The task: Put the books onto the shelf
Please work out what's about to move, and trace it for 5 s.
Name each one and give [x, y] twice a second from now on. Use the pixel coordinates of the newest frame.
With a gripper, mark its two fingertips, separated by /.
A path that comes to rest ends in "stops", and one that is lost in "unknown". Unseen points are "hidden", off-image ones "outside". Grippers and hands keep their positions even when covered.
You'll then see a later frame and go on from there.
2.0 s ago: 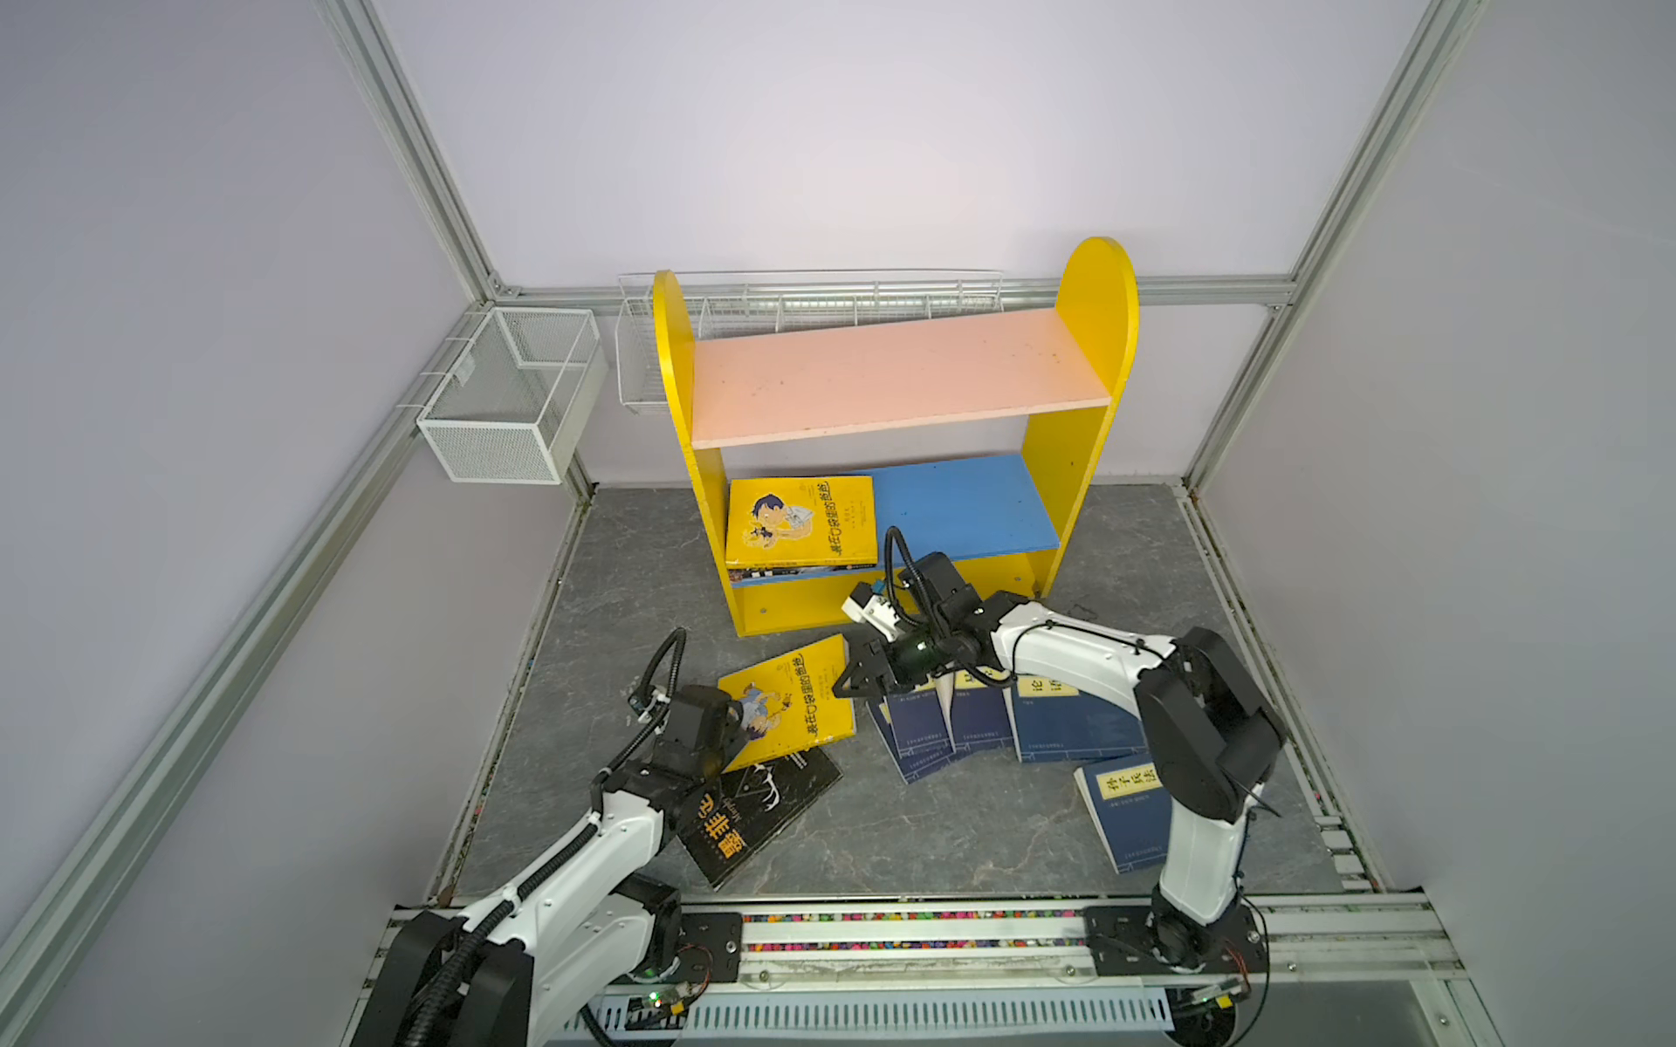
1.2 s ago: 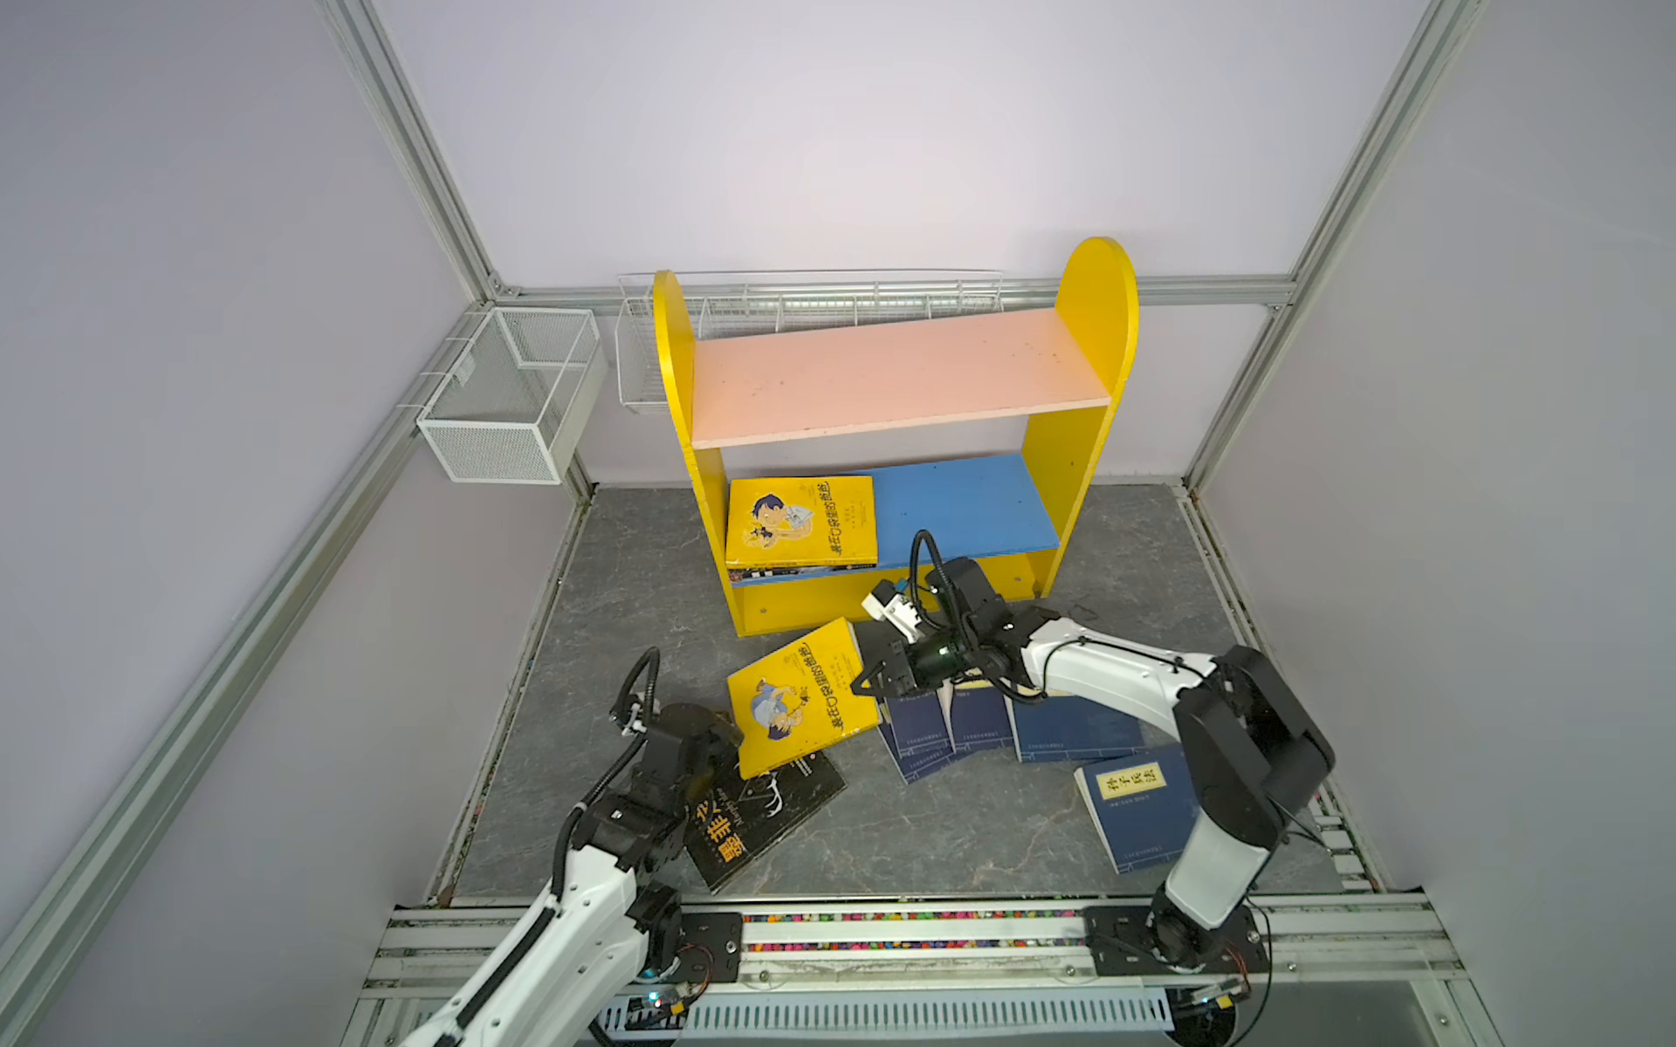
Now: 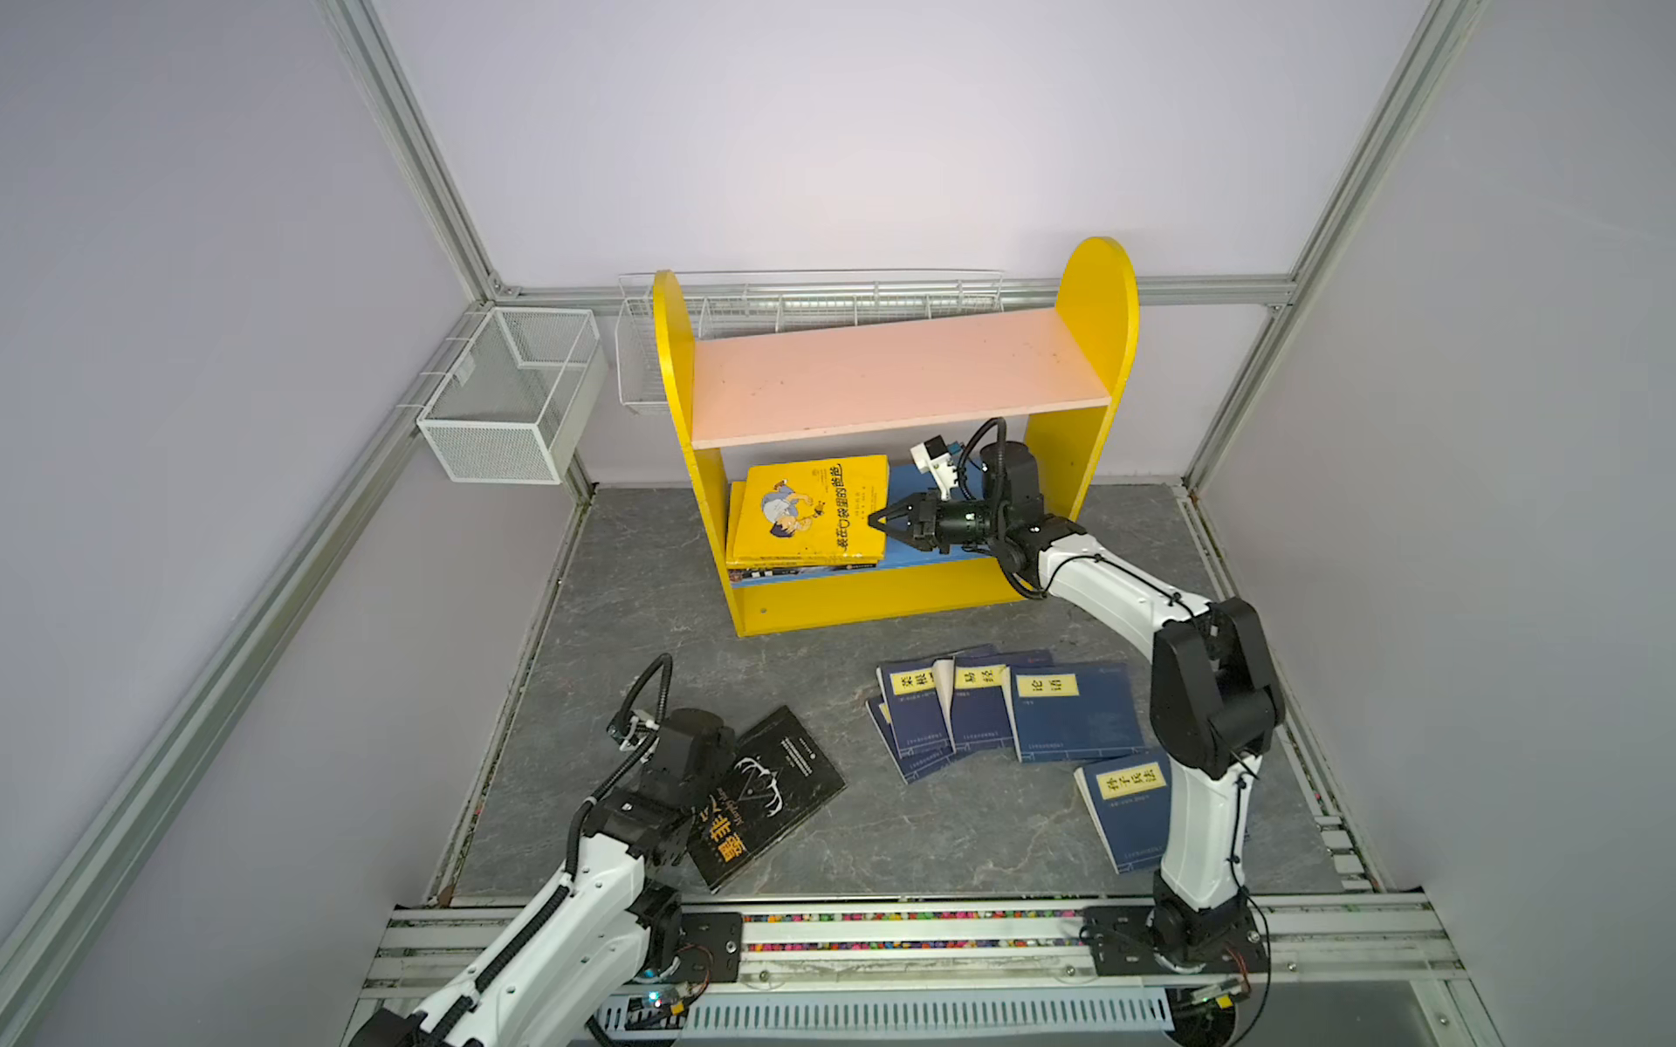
robot's left gripper: [694, 764]/[718, 731] [694, 764]/[718, 730] [696, 764]/[719, 730] [696, 764]/[720, 730] [696, 764]/[720, 730] [697, 764]/[720, 730] [696, 764]/[720, 730] [696, 764]/[720, 730] [692, 769]/[716, 735] [679, 799]/[709, 764] [681, 816]/[728, 771]
robot's right gripper: [869, 519]/[871, 522] [855, 515]/[863, 522] [867, 533]/[892, 539] [872, 580]/[900, 572] [858, 553]/[886, 535] [862, 569]/[891, 546] [859, 566]/[882, 546] [864, 561]/[880, 545] [896, 590]/[928, 562] [829, 798]/[849, 762] [826, 790]/[848, 754]

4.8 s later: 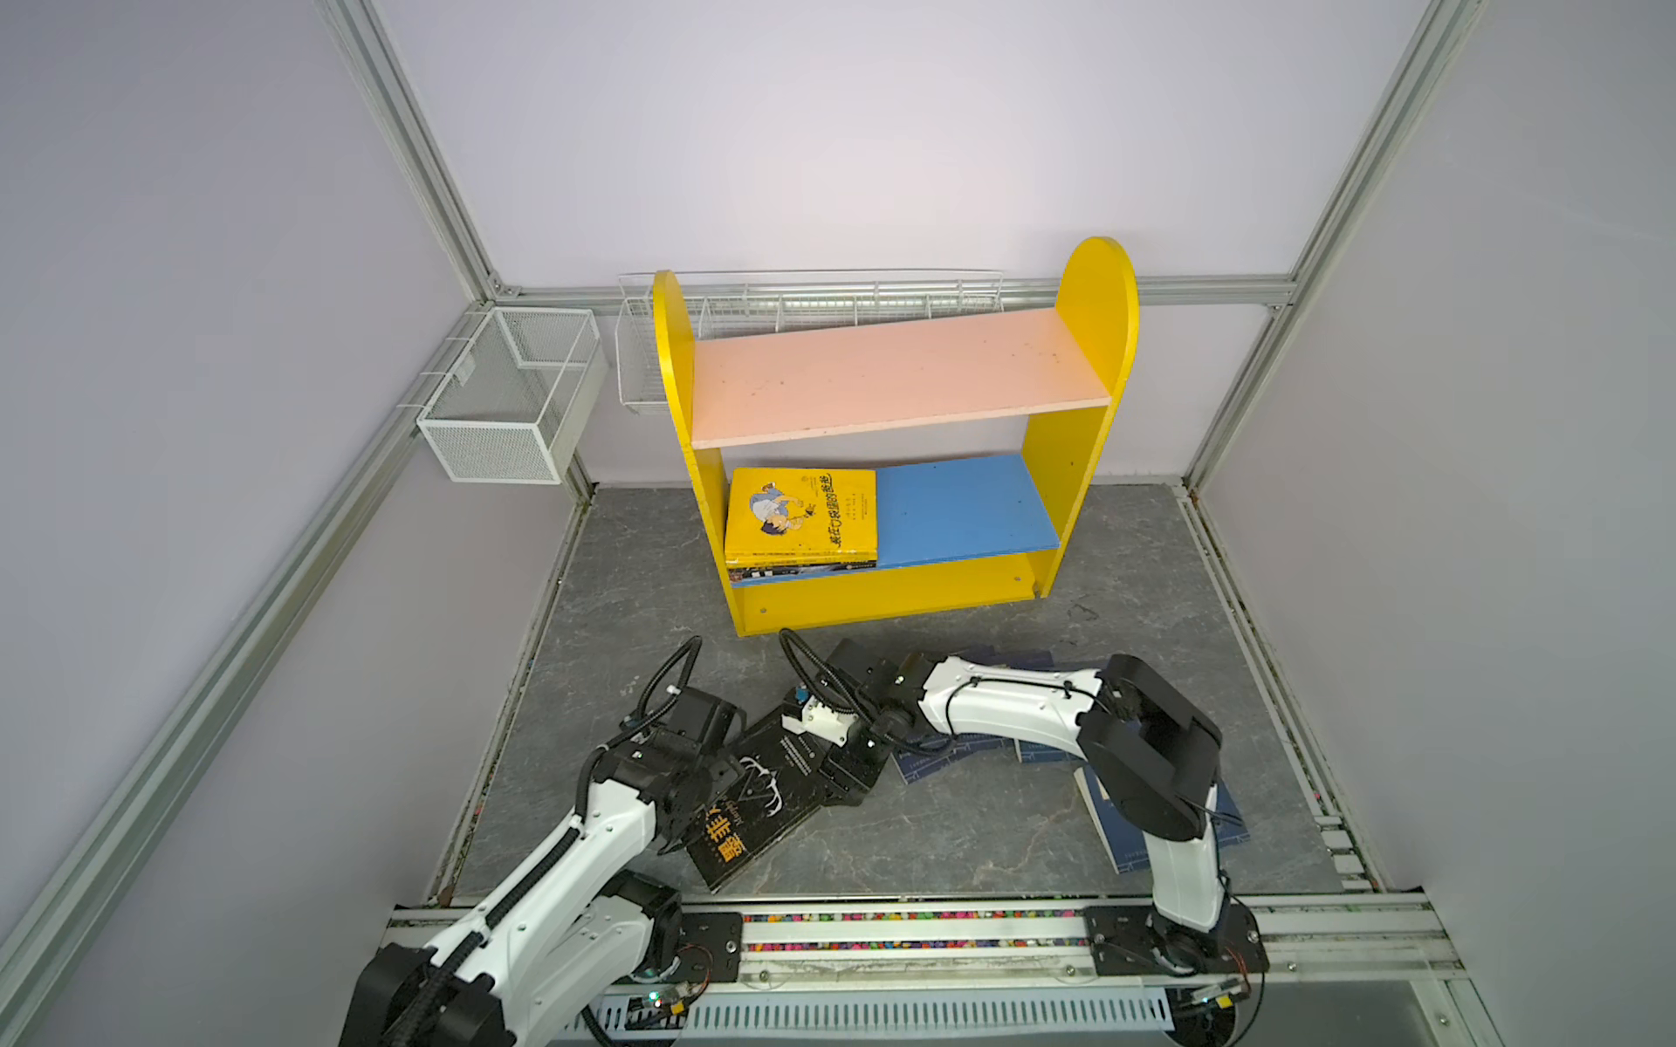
black antler book: [757, 796] [757, 796] [757, 796] [779, 777] [791, 756] [796, 740] [801, 722] [818, 686] [845, 654] [854, 631] [851, 618]
robot's left gripper: [680, 812]/[724, 770] [662, 858]/[711, 805] [681, 848]/[727, 800] [708, 812]/[750, 778] [716, 790]/[760, 761] [722, 775]/[765, 746] [721, 757]/[760, 716] [748, 738]/[790, 701] [751, 745]/[796, 707] [772, 717]/[812, 681] [788, 701]/[825, 668]
robot's right gripper: [822, 802]/[843, 765] [836, 764]/[860, 733] [834, 754]/[858, 725] [823, 756]/[848, 737] [832, 729]/[847, 720] [836, 706]/[840, 703] [848, 694]/[852, 692] [877, 657]/[879, 657] [909, 638]/[911, 640] [913, 616]/[915, 617] [910, 610]/[912, 612]

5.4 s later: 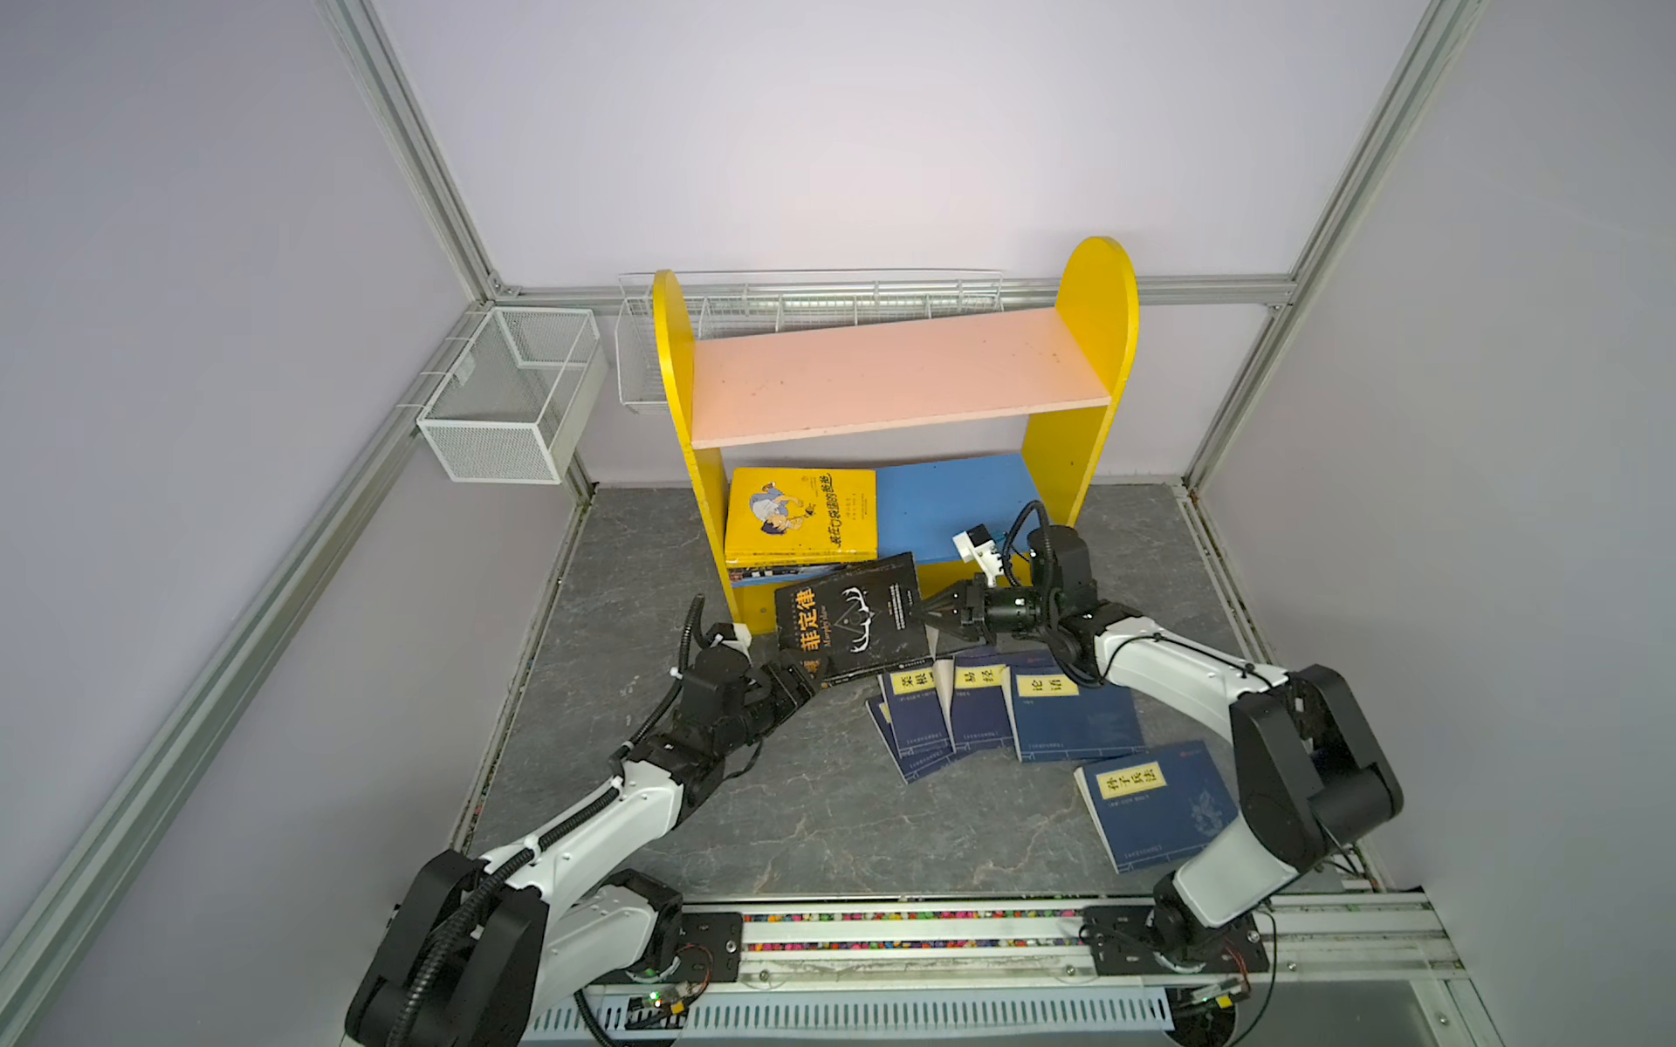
black antler book: [851, 620] [854, 620] [855, 636] [853, 645] [862, 637] [863, 614] [869, 574] [861, 527] [820, 503] [811, 503] [801, 503]
robot's left gripper: [794, 688]/[824, 660] [787, 672]/[792, 666] [781, 666]/[786, 662] [778, 667]/[782, 664] [782, 662]/[786, 660] [779, 654]/[784, 653] [767, 660]/[795, 650] [721, 720]/[753, 686] stops
robot's right gripper: [911, 611]/[913, 613] [910, 611]/[912, 613] [912, 638]/[934, 653] [923, 700]/[945, 719] [917, 679]/[927, 699] [915, 648]/[915, 653] [942, 594]/[942, 597] [915, 531]/[918, 534] [869, 517]/[871, 519] [848, 505]/[851, 509] [840, 508]/[861, 519]

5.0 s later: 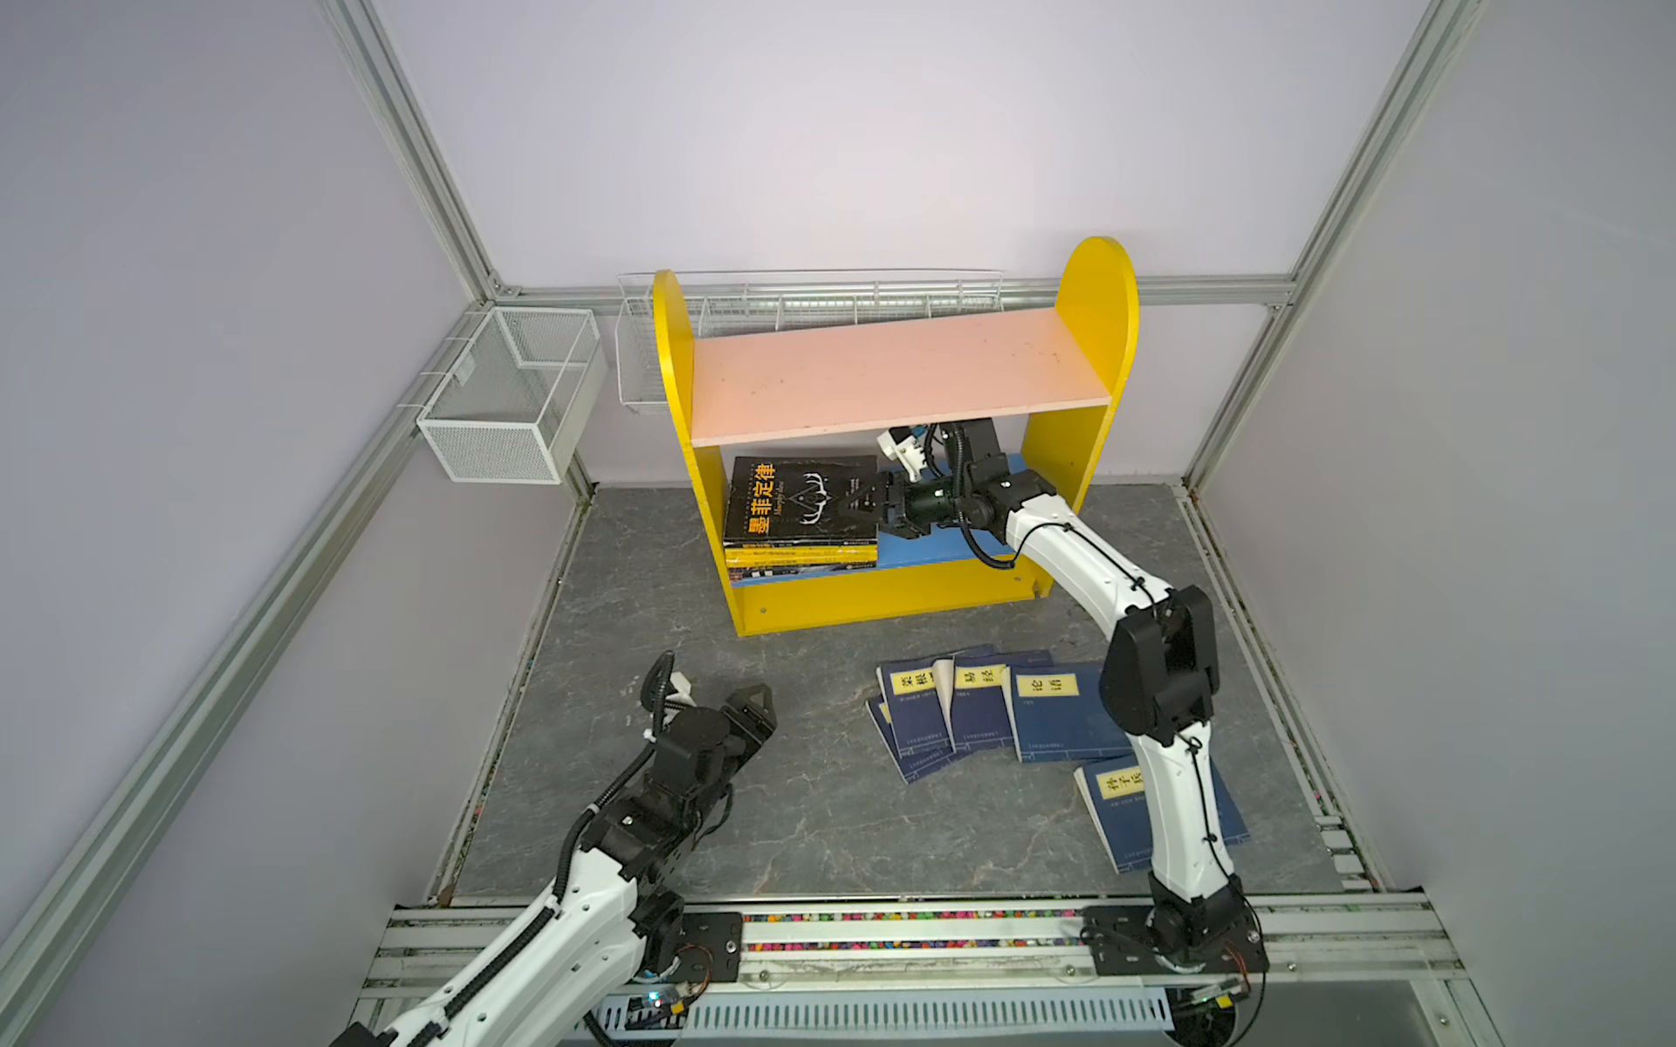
robot's left gripper: [733, 723]/[765, 689] [733, 723]/[765, 689] [733, 723]/[765, 690] [733, 723]/[765, 690] [733, 724]/[765, 691] [732, 728]/[764, 694] [732, 727]/[764, 693] [734, 716]/[770, 686] [844, 679]/[893, 675] [947, 687]/[995, 711] [964, 707]/[1009, 734]
robot's right gripper: [840, 508]/[861, 519] [847, 518]/[871, 523] [880, 537]/[909, 540] [875, 554]/[903, 551] [863, 573]/[892, 555] [858, 554]/[880, 535] [859, 552]/[878, 536] [902, 543]/[945, 522] [1027, 654]/[1074, 666] [1107, 673]/[1151, 706] [1059, 698]/[1097, 726]

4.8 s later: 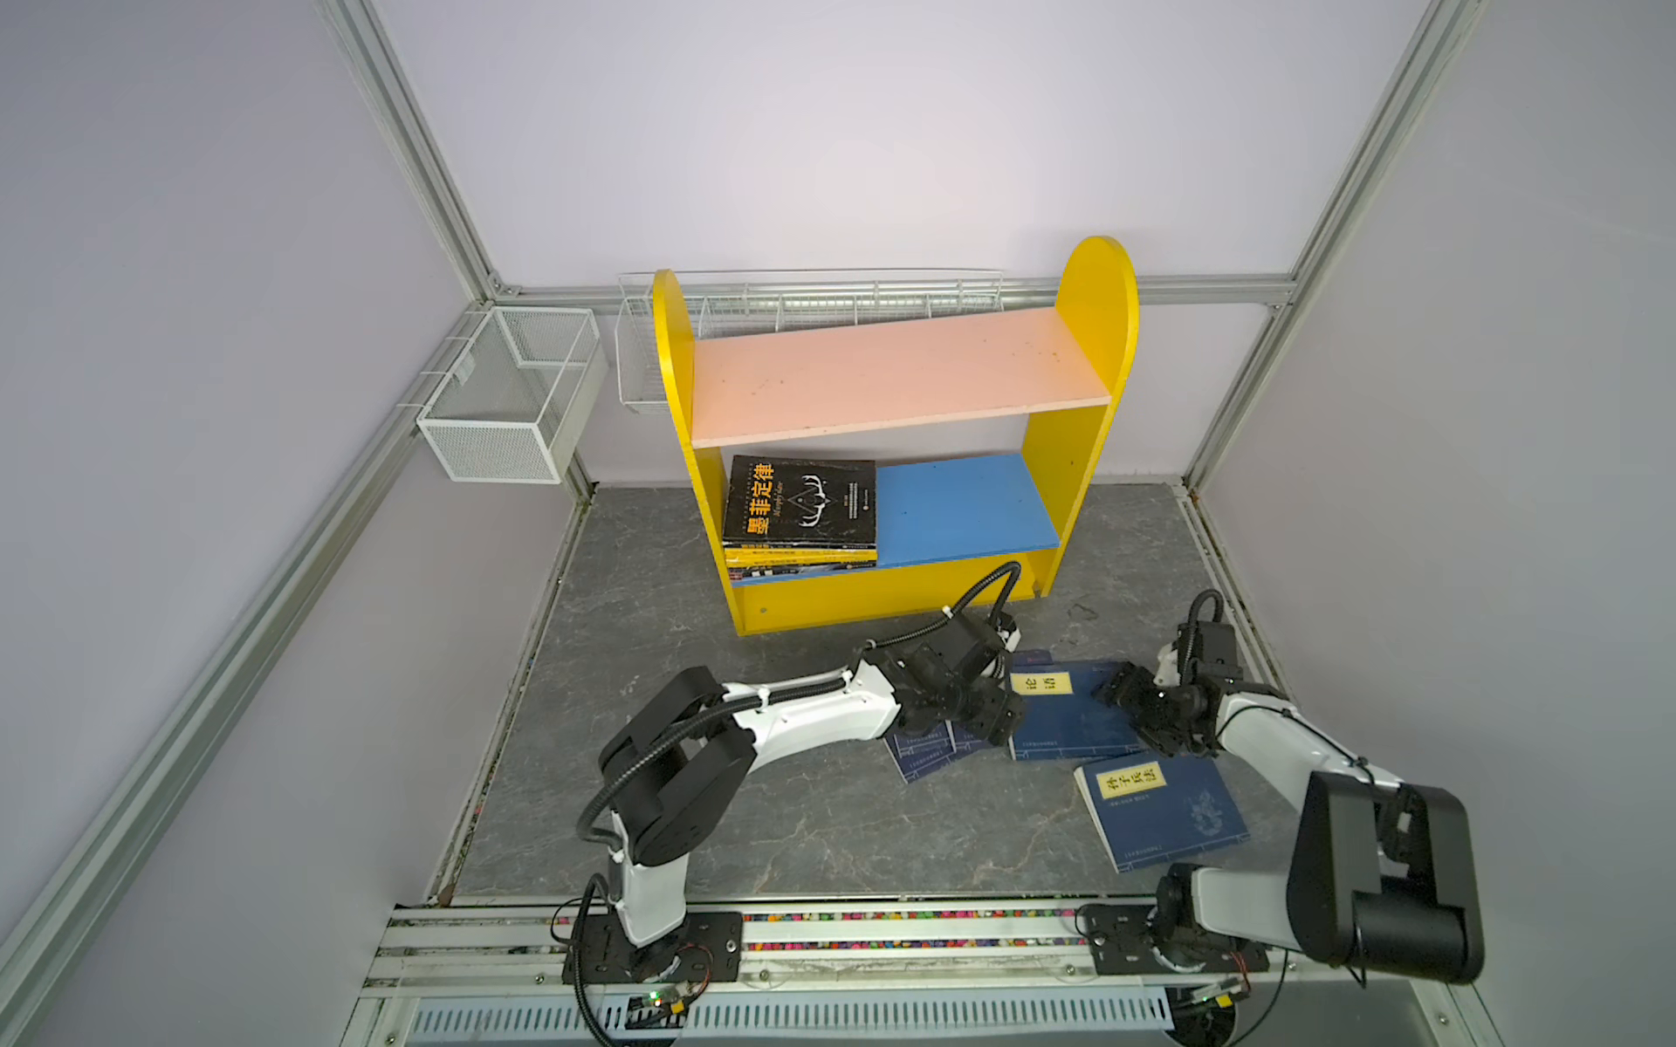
blue book with yellow label: [1068, 709] [1027, 701] [985, 694] [970, 680] [953, 670] [959, 608] [959, 589] [962, 562] [969, 518] [1011, 505] [998, 505]
navy book with yellow label: [1003, 699] [986, 696] [969, 694] stops
robot's left gripper: [978, 692]/[1023, 719] [930, 700]/[977, 721] [911, 703]/[956, 720] [898, 709]/[943, 724] [881, 699]/[929, 709] [859, 662]/[906, 668] [880, 648]/[907, 650] [903, 641]/[906, 642] [925, 583]/[928, 582] [982, 553]/[986, 552] [976, 546]/[980, 546]
robot's right gripper: [1094, 693]/[1132, 727] [1018, 705]/[1055, 724] [1016, 696]/[1038, 707] [1007, 687]/[1016, 691] [999, 670]/[1002, 672] [1027, 607]/[1028, 608] [1023, 600]/[1024, 601] [1024, 598]/[1026, 599] [1055, 597]/[1078, 617] [1063, 610]/[1088, 632] [1062, 611]/[1088, 632]

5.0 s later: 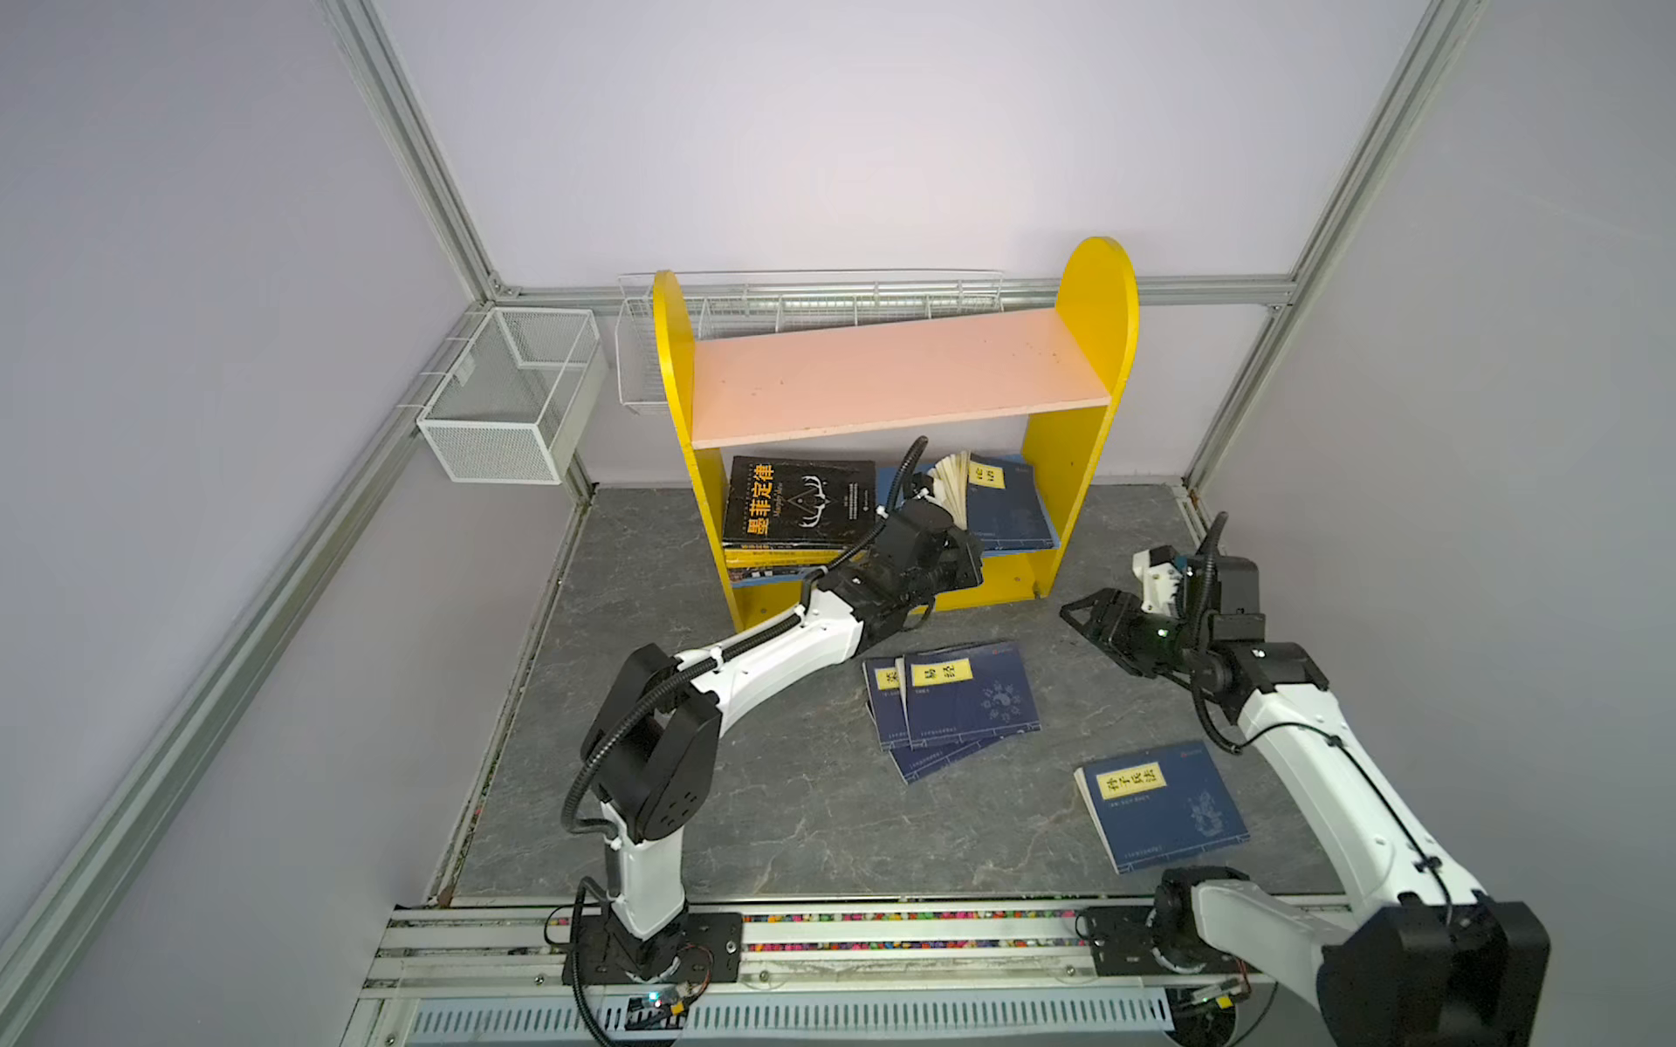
navy book with yellow label: [969, 694] [969, 694] [969, 694] [969, 694] [969, 694] [968, 692] [962, 683] [961, 672] [963, 646] [967, 616] [969, 594]
robot's left gripper: [976, 546]/[980, 546] [971, 529]/[999, 524] [940, 537]/[1003, 527] [940, 552]/[1009, 551] [876, 665]/[942, 678] [881, 682]/[919, 688] [893, 691]/[923, 695] [893, 693]/[929, 697] [843, 692]/[888, 679] [871, 661]/[909, 654] [893, 659]/[922, 659]
robot's right gripper: [1062, 611]/[1088, 632] [1062, 615]/[1088, 635] [1062, 619]/[1089, 639] [1050, 643]/[1081, 660] [1019, 706]/[1049, 723] [1012, 711]/[1032, 724] [1015, 686]/[1026, 693] [1004, 675]/[1007, 678] [1021, 645]/[1024, 648] [1025, 625]/[1027, 627] [1020, 602]/[1022, 604]

